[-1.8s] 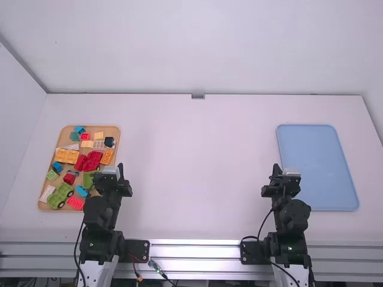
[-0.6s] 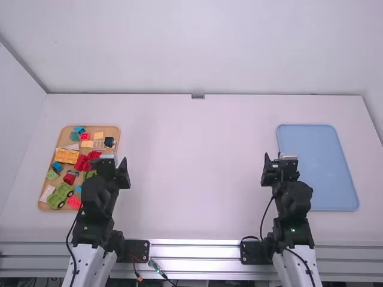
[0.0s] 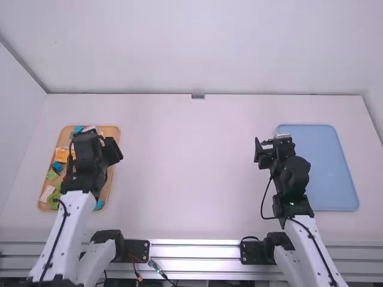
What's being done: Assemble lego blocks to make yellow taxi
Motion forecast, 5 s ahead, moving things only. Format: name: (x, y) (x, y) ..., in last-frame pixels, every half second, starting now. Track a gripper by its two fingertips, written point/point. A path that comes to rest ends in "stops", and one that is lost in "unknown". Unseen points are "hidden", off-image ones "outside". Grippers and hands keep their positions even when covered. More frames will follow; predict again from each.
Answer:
robot's left gripper: (95, 152)/(115, 145) (78, 145)/(99, 131) (61, 159)/(77, 140) (63, 159)/(77, 141) (67, 164)/(80, 145) (66, 168)/(77, 150) (68, 168)/(77, 151) (70, 165)/(76, 153) (66, 166)/(76, 151) stops
robot's right gripper: (257, 138)/(278, 135) (249, 131)/(275, 125) stops

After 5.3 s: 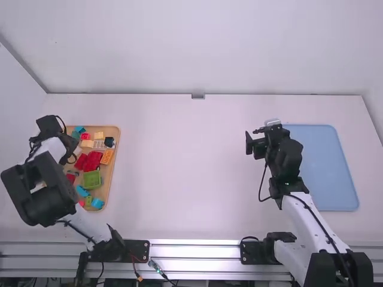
yellow wheeled car base: hidden (121, 124) (166, 158) (193, 179) stops
pale yellow brick: (87, 144) hidden hidden (87, 144) (87, 144) (87, 144) (87, 144) (87, 144) (87, 144) (87, 145) (95, 137)
robot's left gripper: (61, 157)/(69, 145) (118, 133)/(131, 134) (180, 160)/(182, 173) (187, 173)/(187, 186) (185, 170)/(185, 193) (152, 128)/(168, 144) (92, 131)/(115, 124) (79, 145)/(95, 132) (85, 148)/(93, 139) (87, 148)/(90, 142) (86, 147)/(90, 142)
robot's right gripper: (247, 132)/(273, 125) (247, 131)/(274, 124) (247, 131)/(274, 124) (247, 131)/(274, 124) (247, 130)/(274, 124) (247, 130)/(274, 124) (244, 130)/(270, 122) (242, 130)/(268, 123) (242, 131)/(268, 123) (237, 132)/(263, 123) (237, 132)/(262, 123)

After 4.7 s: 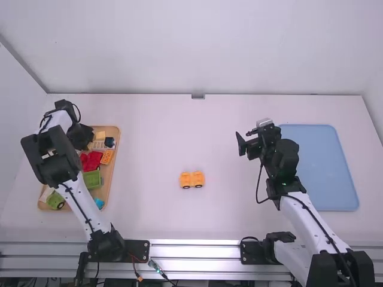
pale yellow brick: (87, 145) (100, 132) hidden (163, 175) (164, 177) (166, 181) stops
dark teal block: (109, 142) (114, 143) stops
robot's left gripper: (87, 149)/(90, 143) (91, 135)/(96, 130) (135, 128)/(142, 131) (158, 161)/(160, 168) (162, 176)/(162, 182) (165, 174)/(164, 189) (164, 169)/(163, 191) (167, 164)/(163, 187) (170, 174)/(168, 191) (169, 178)/(169, 190) (169, 179)/(169, 185)
robot's right gripper: (237, 132)/(263, 123) (237, 132)/(263, 123) (237, 133)/(262, 123) (237, 132)/(262, 123) (237, 134)/(262, 125) (237, 134)/(262, 125) (237, 134)/(262, 124) (235, 136)/(259, 126) (224, 147)/(245, 132) (213, 171)/(221, 148) (202, 186)/(204, 162)

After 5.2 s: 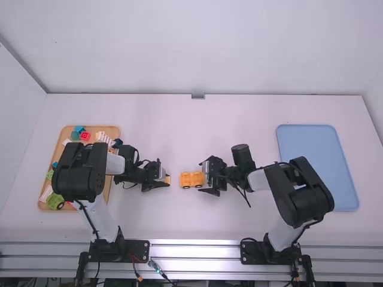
yellow wheeled car base: (192, 180) (192, 180) (192, 180) (192, 179) (191, 179) (190, 177) (191, 173) stops
pale yellow brick: (165, 180) (165, 180) (165, 180) (166, 178) (167, 173) (175, 171) (182, 170) (184, 169) stops
robot's left gripper: (169, 178)/(169, 184) (170, 177)/(170, 184) (164, 173)/(164, 184) (165, 176)/(165, 182) (166, 172)/(166, 178) (175, 169)/(176, 175) (180, 165)/(181, 171) (181, 166)/(182, 173) stops
robot's right gripper: (199, 189)/(200, 165) (195, 188)/(195, 167) (194, 187)/(194, 166) (194, 186)/(194, 166) (192, 187)/(191, 169) (191, 182)/(191, 170) (193, 178)/(194, 165) stops

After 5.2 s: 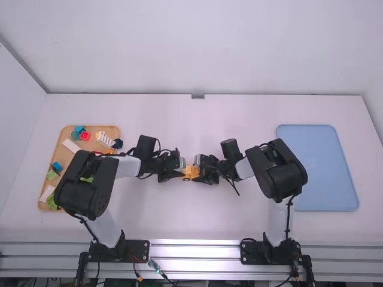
robot's left gripper: (184, 168)/(184, 174) (184, 163)/(185, 176) (186, 167)/(186, 167) (187, 170)/(187, 170) (193, 171)/(193, 171) (191, 171)/(191, 171) (188, 170)/(188, 170) (173, 140)/(178, 160) (131, 129)/(151, 138) (97, 120)/(123, 119) (80, 119)/(103, 110)
robot's right gripper: (193, 178)/(194, 165) (193, 178)/(194, 165) (193, 177)/(194, 165) (193, 177)/(194, 165) (193, 178)/(194, 165) (193, 178)/(194, 165) (193, 178)/(194, 165) (193, 178)/(194, 165) (198, 181)/(203, 160) (216, 168)/(225, 145) (216, 168)/(224, 145)

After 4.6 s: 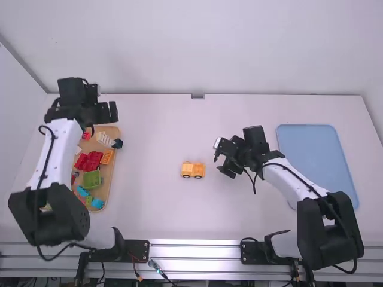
small pale yellow brick: (100, 136) (100, 136) (99, 136) (99, 136) (98, 136) (98, 136) (95, 133) (94, 119) (146, 108) (178, 116) (195, 137)
robot's left gripper: (89, 114)/(115, 111) (81, 124)/(103, 115) (91, 136)/(106, 120) (97, 143)/(105, 129) (99, 140)/(101, 135) (98, 141)/(101, 136) (98, 142)/(101, 136) (90, 122)/(95, 118) (146, 101)/(152, 99) (182, 114)/(188, 115) (184, 134)/(189, 138)
robot's right gripper: (218, 167)/(227, 144) (216, 168)/(224, 145) (216, 168)/(224, 145) (214, 162)/(224, 140) (214, 162)/(224, 141) (214, 163)/(225, 141) (214, 164)/(225, 142) (213, 160)/(225, 138) (219, 145)/(237, 130) (239, 138)/(263, 127) (249, 138)/(275, 129)

